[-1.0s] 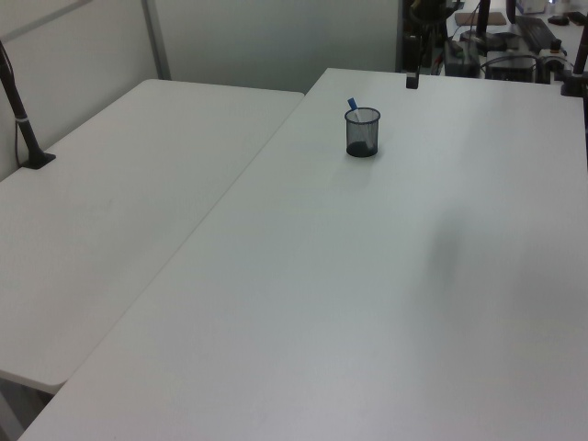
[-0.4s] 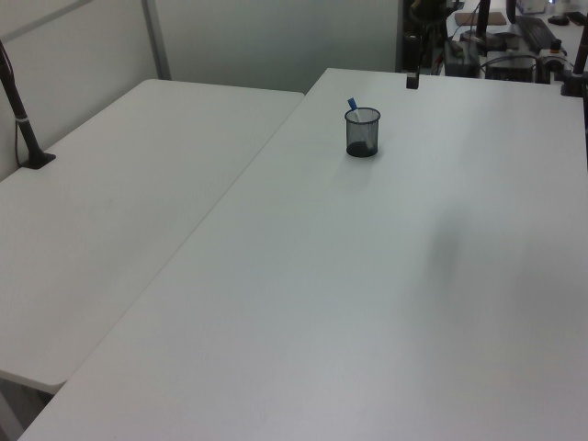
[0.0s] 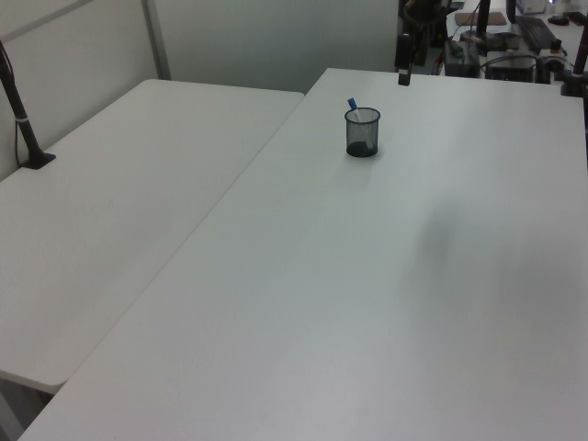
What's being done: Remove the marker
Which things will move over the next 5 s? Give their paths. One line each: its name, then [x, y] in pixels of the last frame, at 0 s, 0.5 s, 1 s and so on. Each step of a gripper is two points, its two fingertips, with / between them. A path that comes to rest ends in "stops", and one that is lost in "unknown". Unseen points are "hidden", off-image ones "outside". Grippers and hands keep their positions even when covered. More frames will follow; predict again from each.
blue and white marker: [361, 125] [361, 125] [361, 125] [361, 125] [361, 125] [362, 123] [358, 98] [356, 74] [362, 125] [362, 166] [360, 183]
gripper: [418, 66]/[404, 84] [400, 67]/[382, 83] [379, 76]/[357, 88] [364, 95]/[346, 105] [358, 102]/[350, 106] [354, 103]/[349, 105] [349, 77]/[344, 79] [346, 46]/[342, 48] [348, 107]/[345, 111] [343, 155]/[340, 159] [339, 141]/[329, 157]

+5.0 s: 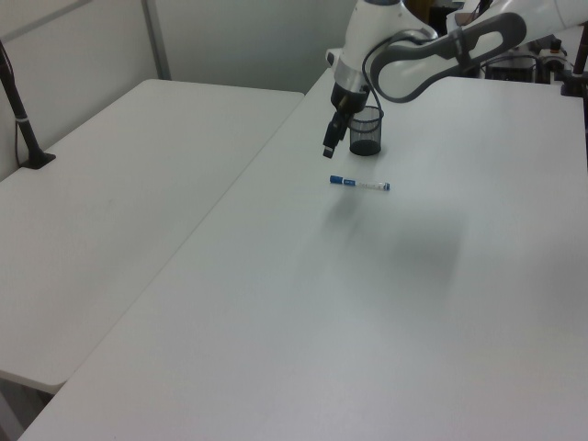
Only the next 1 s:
gripper: [338, 138]/[328, 155] [377, 101]/[367, 122] [424, 72]/[413, 92]

